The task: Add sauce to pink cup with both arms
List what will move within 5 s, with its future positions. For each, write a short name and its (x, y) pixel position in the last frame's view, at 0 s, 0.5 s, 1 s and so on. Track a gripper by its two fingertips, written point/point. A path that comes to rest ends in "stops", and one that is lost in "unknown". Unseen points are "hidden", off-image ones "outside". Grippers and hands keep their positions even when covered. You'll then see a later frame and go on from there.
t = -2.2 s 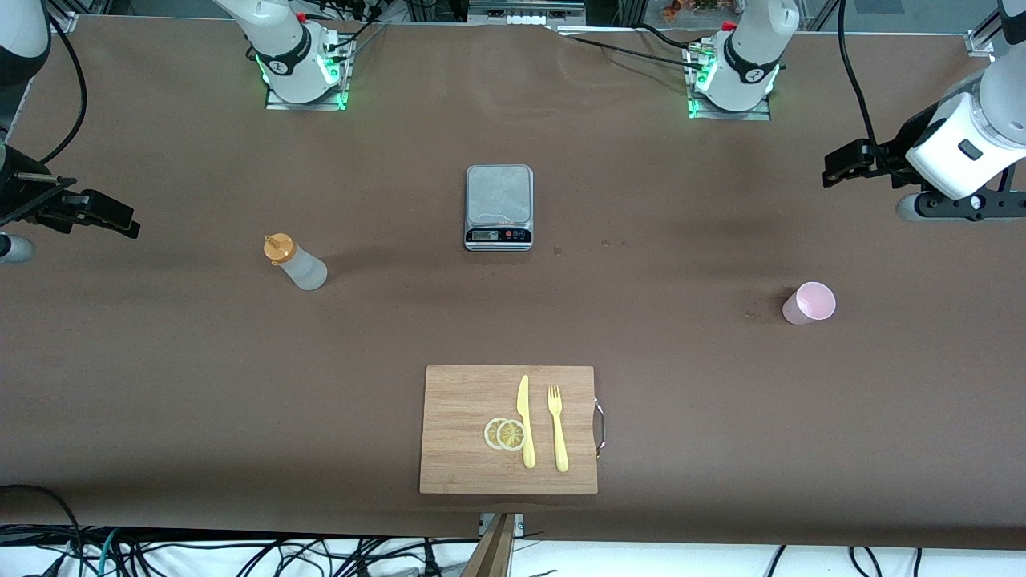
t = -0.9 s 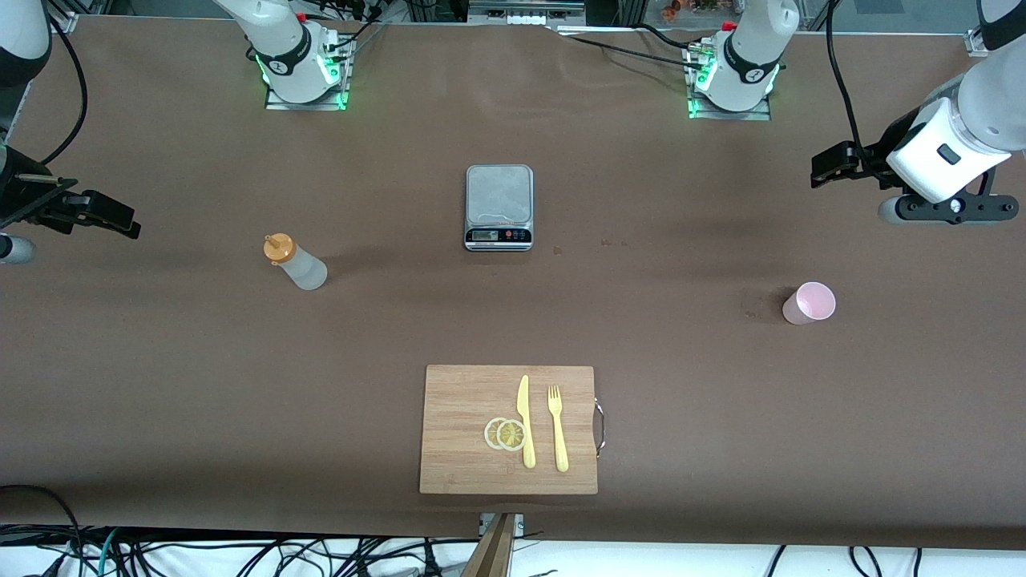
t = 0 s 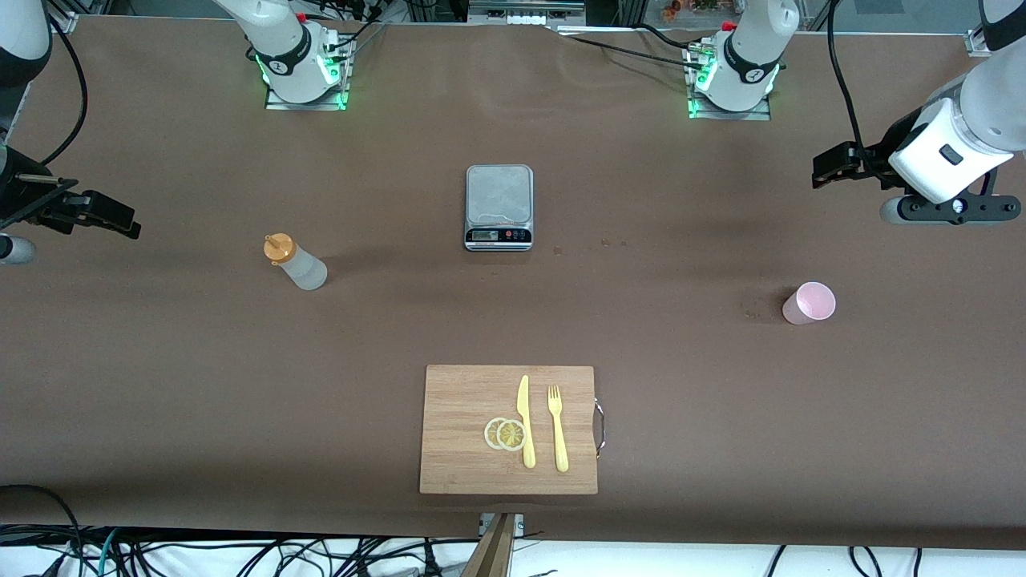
pink cup: (810, 303) (810, 303) (810, 303) (810, 303) (810, 303) (810, 303) (810, 303) (810, 303) (810, 303) (775, 296) (687, 279)
robot's left gripper: (816, 181)/(879, 182) (817, 181)/(879, 182) (822, 184)/(884, 184) (838, 206)/(897, 203) (858, 260)/(912, 259) (841, 298)/(891, 299) (826, 312)/(872, 313) (817, 310)/(859, 312) (814, 308)/(849, 311) (826, 310)/(829, 311) (788, 318)/(789, 318)

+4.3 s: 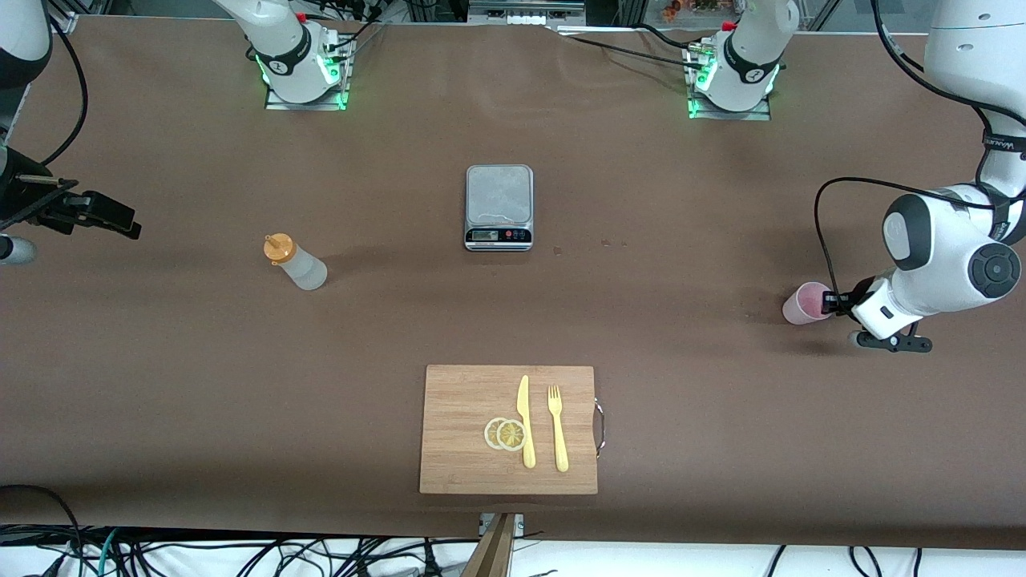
pink cup: (810, 303) (722, 286) (635, 269) (580, 258) hidden hidden hidden hidden (502, 189) stops
robot's left gripper: (822, 309)/(837, 311) (820, 313)/(821, 313) (692, 304)/(693, 304) (572, 242)/(573, 243) (517, 199)/(519, 199) (513, 189)/(514, 190) (512, 188)/(517, 189) (493, 188)/(528, 195) (548, 203)/(601, 203) (710, 200)/(770, 194) (817, 176)/(882, 173)
robot's right gripper: (73, 228)/(135, 233) (73, 228)/(135, 233) (73, 228)/(135, 233) (73, 228)/(134, 233) (73, 228)/(134, 233) (73, 229)/(135, 233) (95, 238)/(153, 242) (161, 268)/(197, 242) (222, 280)/(230, 238) (262, 286)/(262, 243) (290, 279)/(286, 238)

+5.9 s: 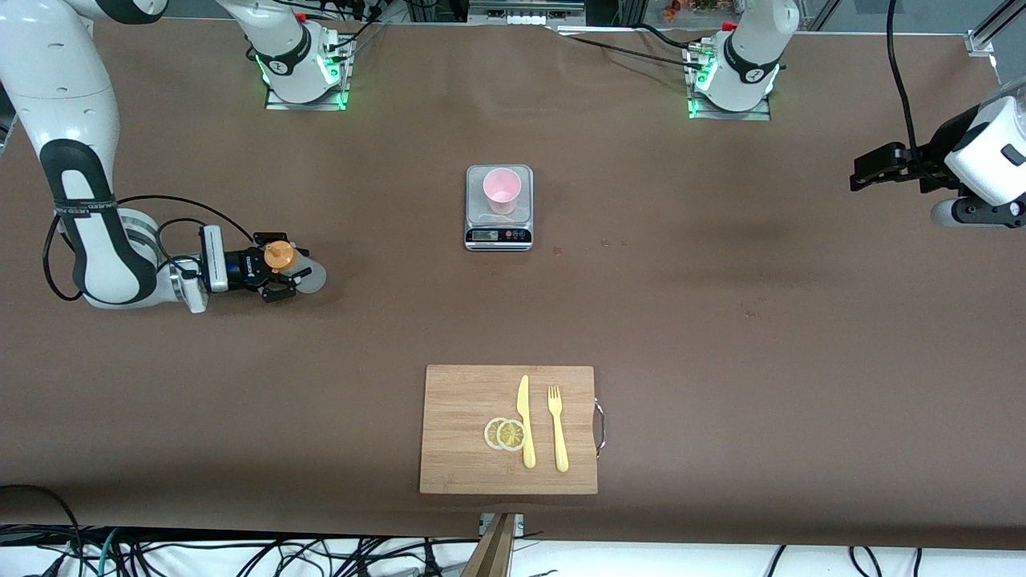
sauce bottle with orange cap: (297, 263) (317, 248) (337, 234) (353, 223) hidden (422, 191) (432, 194) (432, 200) (430, 198) (431, 190) (433, 183)
robot's right gripper: (315, 270)/(311, 251) (310, 269)/(307, 256) (329, 251)/(325, 238) (376, 226)/(373, 213) (405, 207)/(403, 193) (428, 197)/(428, 184) (437, 204)/(437, 192) (432, 212)/(432, 199) (426, 212)/(426, 200) (428, 202)/(427, 189) (428, 195)/(427, 182)

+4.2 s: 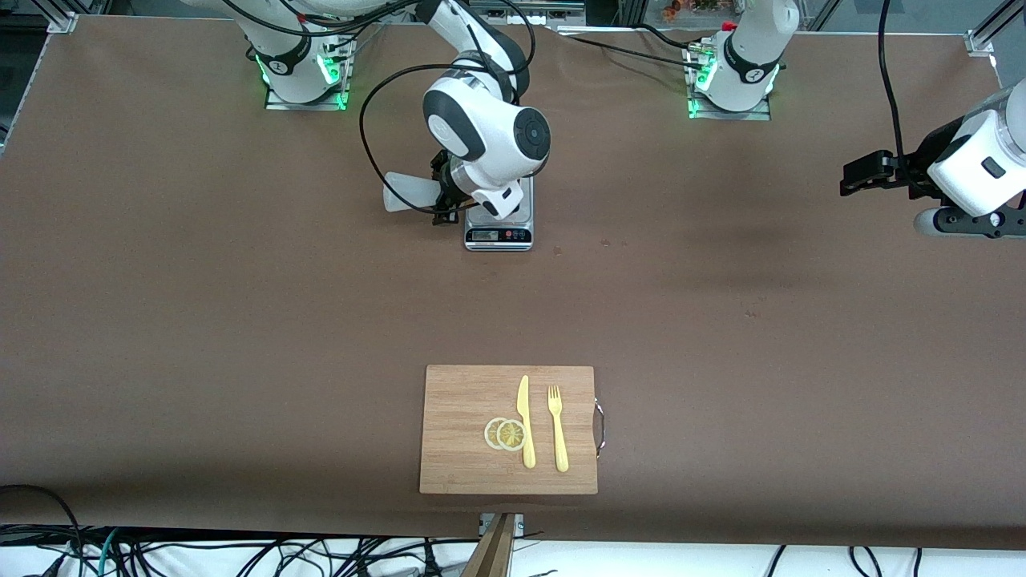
sauce bottle with orange cap: (430, 194) (432, 187) (433, 181) (434, 181) (435, 180) (436, 180) (438, 181) (438, 181) (416, 214) (389, 238) (332, 264)
robot's right gripper: (428, 207)/(428, 194) (425, 198)/(424, 185) (429, 194)/(428, 181) (430, 195)/(429, 183) (431, 195)/(430, 183) (433, 197)/(432, 184) (433, 197)/(432, 184) (432, 198)/(432, 185) (418, 220)/(417, 207) (395, 254)/(393, 240) (344, 280)/(340, 266)

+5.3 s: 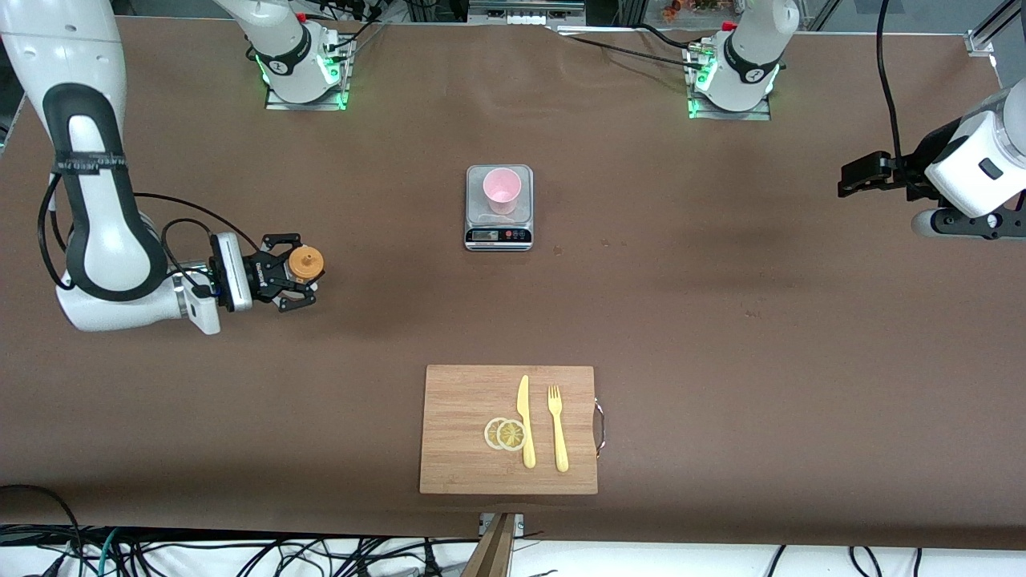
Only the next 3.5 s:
robot's right gripper: (331, 270)/(328, 257) (328, 256)/(326, 244) (335, 253)/(332, 242) (317, 267)/(309, 235) (269, 268)/(255, 226) (199, 278)/(203, 229) (129, 249)/(179, 217) (85, 198)/(147, 204)

